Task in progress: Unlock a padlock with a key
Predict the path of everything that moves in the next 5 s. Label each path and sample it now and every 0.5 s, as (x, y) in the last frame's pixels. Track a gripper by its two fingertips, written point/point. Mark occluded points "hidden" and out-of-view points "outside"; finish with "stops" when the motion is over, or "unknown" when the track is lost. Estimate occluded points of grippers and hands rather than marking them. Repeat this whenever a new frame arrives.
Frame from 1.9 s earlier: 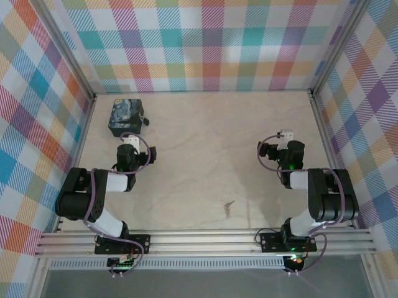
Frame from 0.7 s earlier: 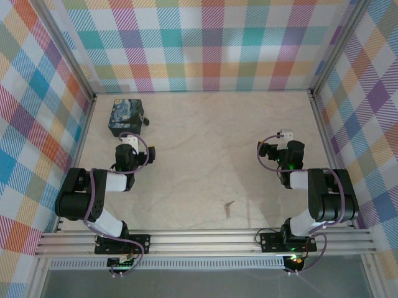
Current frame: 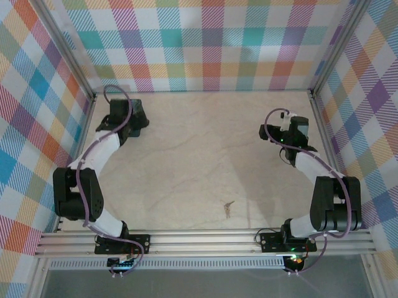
blue Starry Night tin box: (126, 117) (126, 117) (134, 120) (153, 127) (172, 134) (183, 138) (183, 138) (189, 137) (197, 137) (205, 137) (204, 135)
small black padlock: (145, 121) (145, 121) (153, 124) (172, 130) (191, 137) (203, 141) (203, 141) (205, 144) (208, 149) (210, 153) (209, 152)
robot's left gripper: (117, 122)/(139, 117) (106, 119)/(125, 111) (109, 118)/(126, 111) (139, 118)/(155, 119) (164, 126)/(182, 129) (165, 155)/(182, 146) (175, 151)/(189, 138) (173, 146)/(187, 140) (186, 141)/(200, 143) (182, 133)/(196, 137) (179, 131)/(194, 133)
robot's right gripper: (265, 126)/(285, 127) (244, 128)/(262, 128) (232, 135)/(250, 133) (232, 137)/(250, 134) (229, 138)/(246, 136) (215, 139)/(230, 136) (214, 140)/(228, 137) (215, 142)/(229, 138) (220, 138)/(238, 136) (216, 134)/(232, 135) (211, 138)/(226, 141)

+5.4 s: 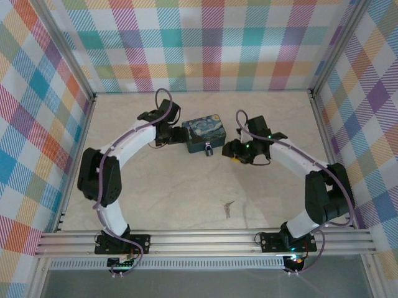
silver keys on a ring: (228, 208) (228, 208) (228, 208) (228, 208) (229, 209) (229, 206) (229, 204) (229, 204) (229, 204) (223, 200) (217, 190)
robot's left gripper: (167, 139)/(185, 138) (164, 165)/(182, 163) (163, 163)/(181, 161) (162, 162)/(181, 161) (162, 161)/(181, 160) (163, 159)/(182, 158) (172, 162)/(190, 162) (172, 160)/(190, 160) (170, 159)/(189, 159) (170, 158)/(189, 159) (173, 160)/(191, 160)
robot's right gripper: (223, 153)/(231, 156) (229, 192)/(235, 194) (228, 202)/(233, 205) (228, 200)/(232, 203) (230, 202)/(232, 203) (231, 194)/(232, 195) (227, 186)/(233, 188) (227, 198)/(234, 199) (228, 199)/(233, 200) (229, 198)/(231, 198) (218, 182)/(218, 182)

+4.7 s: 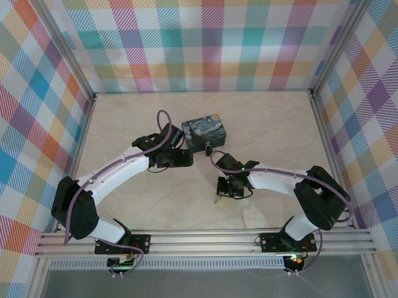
silver keys on a ring: (219, 197) (215, 185) (214, 181) (211, 177) (208, 169) (204, 164) stops
robot's left gripper: (170, 158)/(188, 159) (182, 162)/(198, 162) (197, 168)/(207, 166) (200, 169)/(211, 166) (200, 171)/(208, 157) (203, 168)/(208, 151) (205, 164)/(208, 150) (206, 161)/(207, 153) (206, 158)/(206, 156) (206, 156)/(206, 156) (203, 155)/(203, 155)
robot's right gripper: (222, 191)/(223, 191) (216, 179)/(217, 179) (215, 176)/(215, 176) (213, 174)/(213, 174) (209, 162)/(209, 162) (205, 158)/(205, 158) (203, 157)/(203, 157) (204, 157)/(204, 157) (205, 158)/(205, 158) (207, 157)/(207, 157) (210, 155)/(213, 154)

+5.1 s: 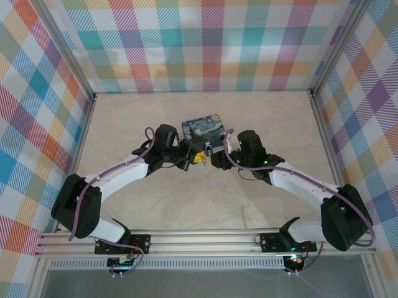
silver keys on a ring: (204, 161) (203, 161) (202, 159) (201, 159) (200, 159) (201, 159) (209, 151) (211, 145) (207, 143) (205, 145) (204, 145)
robot's left gripper: (203, 153)/(203, 153) (202, 153)/(202, 153) (202, 152)/(202, 152) (202, 151)/(202, 151) (199, 152)/(199, 151) (191, 151)/(198, 143) (196, 148)/(202, 143) (202, 155)/(207, 147) (210, 151)/(214, 140) (212, 149)/(214, 137) (212, 143)/(213, 136)
robot's right gripper: (210, 155)/(214, 153) (203, 155)/(209, 153) (201, 156)/(207, 154) (201, 156)/(203, 155) (199, 157)/(201, 157) (201, 157)/(202, 157) (212, 147)/(212, 147) (214, 141)/(214, 141) (209, 138)/(209, 139) (206, 141)/(206, 141) (204, 143)/(204, 143)

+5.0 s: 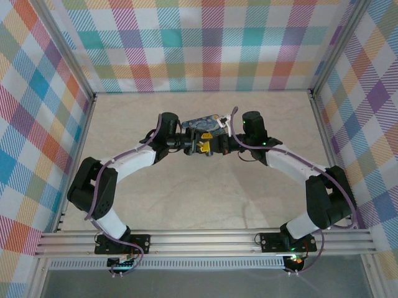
silver keys on a ring: (204, 145) (205, 145) (205, 145) (205, 145) (204, 144) (203, 144) (202, 144) (202, 143) (202, 146) (207, 143) (210, 133)
robot's left gripper: (212, 143)/(213, 136) (212, 143)/(212, 139) (211, 142)/(212, 138) (209, 142)/(209, 142) (206, 139)/(206, 139) (208, 136)/(208, 136) (208, 136)/(208, 135) (208, 136)/(208, 136) (208, 136)/(208, 136) (193, 136)/(201, 127) (198, 153)/(200, 141)
robot's right gripper: (204, 143)/(204, 143) (204, 144)/(204, 144) (205, 146)/(205, 146) (205, 145)/(206, 145) (210, 144)/(214, 144) (209, 141)/(214, 144) (204, 143)/(208, 146) (200, 142)/(202, 144) (201, 143)/(201, 143) (203, 143)/(203, 143) (213, 124)/(213, 124)

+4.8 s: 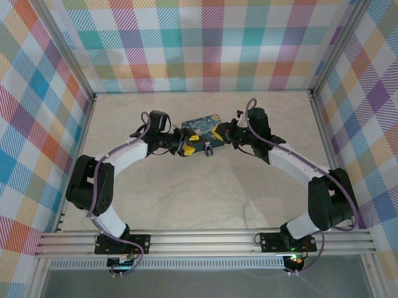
silver keys on a ring: (213, 133) (204, 132) (199, 135) (198, 136) (198, 138) (194, 133) (190, 127) (189, 127) (189, 127) (190, 129) (192, 134)
robot's left gripper: (195, 146)/(199, 137) (201, 152)/(202, 138) (202, 143)/(202, 131) (202, 135)/(202, 132) (199, 136)/(199, 136) (186, 121)/(186, 121) (189, 118)/(189, 118) (190, 118)/(190, 118) (191, 116)/(191, 116) (188, 121)/(193, 117) (191, 128)/(197, 126)
robot's right gripper: (214, 128)/(214, 128) (205, 125)/(205, 125) (199, 128)/(199, 128) (199, 130)/(199, 130) (200, 131)/(200, 132) (206, 137)/(210, 141) (192, 129)/(194, 130) (188, 127)/(190, 129) (189, 123)/(189, 124) (192, 128)/(192, 128) (196, 144)/(196, 144)

